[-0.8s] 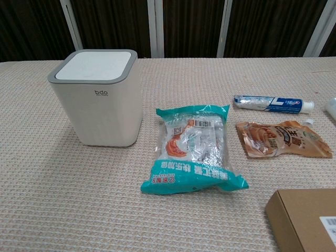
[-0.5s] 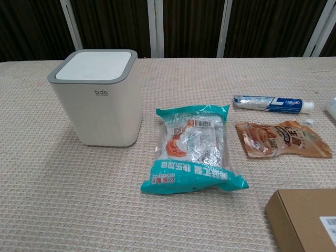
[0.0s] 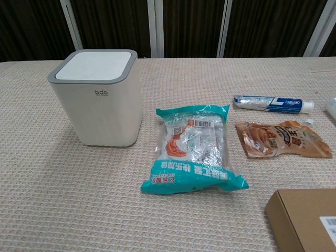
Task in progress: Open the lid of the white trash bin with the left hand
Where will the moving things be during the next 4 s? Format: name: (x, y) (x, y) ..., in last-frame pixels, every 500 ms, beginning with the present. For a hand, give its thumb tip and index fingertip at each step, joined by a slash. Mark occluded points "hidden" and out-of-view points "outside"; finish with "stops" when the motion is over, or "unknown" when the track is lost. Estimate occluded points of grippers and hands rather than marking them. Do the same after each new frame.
white trash bin lid: (94, 66) (94, 66) (94, 66) (94, 66) (94, 66) (95, 66) (96, 63) (96, 49) (100, 36)
left hand: outside outside (1, 38)/(28, 33) (38, 50)/(65, 47) (62, 68)/(89, 65) (68, 76)/(94, 72) (69, 75)/(95, 70) (66, 54)/(90, 45) outside

